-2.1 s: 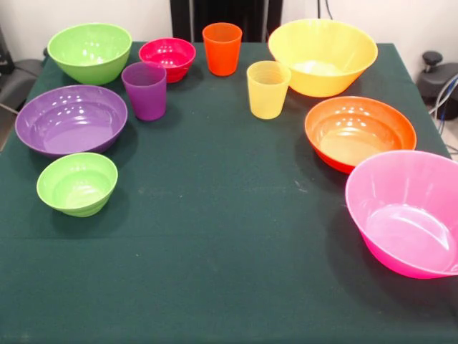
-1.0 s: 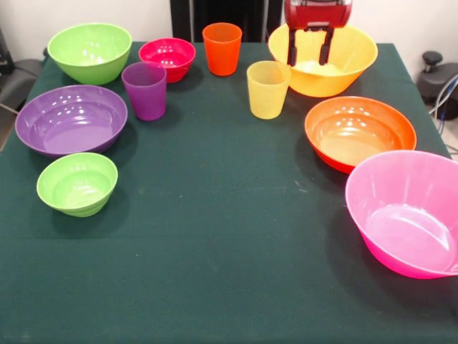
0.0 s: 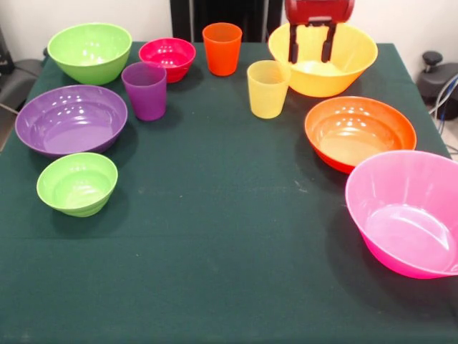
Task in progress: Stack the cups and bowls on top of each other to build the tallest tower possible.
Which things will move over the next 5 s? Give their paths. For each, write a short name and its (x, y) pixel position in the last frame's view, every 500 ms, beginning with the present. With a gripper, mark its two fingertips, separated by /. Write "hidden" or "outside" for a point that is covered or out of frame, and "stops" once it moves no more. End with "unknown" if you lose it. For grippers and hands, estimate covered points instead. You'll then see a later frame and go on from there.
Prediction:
red robot gripper: (293, 62)/(326, 61) (301, 31)/(337, 29) outside outside outside (325, 17)/(362, 14) (319, 23)/(354, 22) (302, 38)/(336, 37) (290, 52)/(322, 51) (286, 60)/(317, 60) (289, 62)/(319, 59)

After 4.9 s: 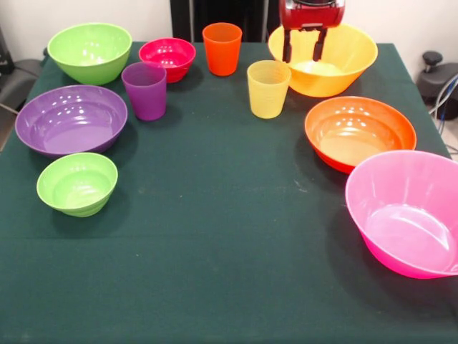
large yellow bowl: (323, 57) (323, 57) (323, 57) (323, 57) (323, 56) (321, 55) (332, 54) (344, 57) (332, 62) (321, 69) (323, 70)
yellow cup: (268, 89) (268, 89) (268, 89) (268, 89) (268, 89) (268, 89) (268, 89) (266, 88) (248, 89) (228, 95) (219, 89)
red robot gripper: (286, 62)/(316, 60) (301, 61)/(330, 57) (316, 61)/(343, 53) (316, 64)/(343, 54) (313, 70)/(339, 59) (309, 75)/(336, 64) (303, 79)/(334, 78) (289, 79)/(318, 87) (270, 79)/(297, 89) (261, 77)/(289, 87) (261, 71)/(292, 79)

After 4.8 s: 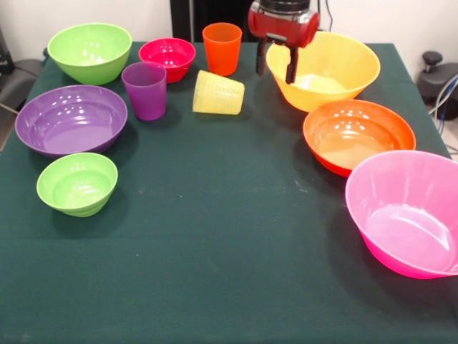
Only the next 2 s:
yellow cup: (218, 93) (221, 82) (222, 81) (221, 82) (219, 87)
red robot gripper: (260, 74)/(290, 83) (263, 66)/(296, 72) (271, 64)/(303, 72) (281, 62)/(310, 73) (276, 64)/(299, 79)

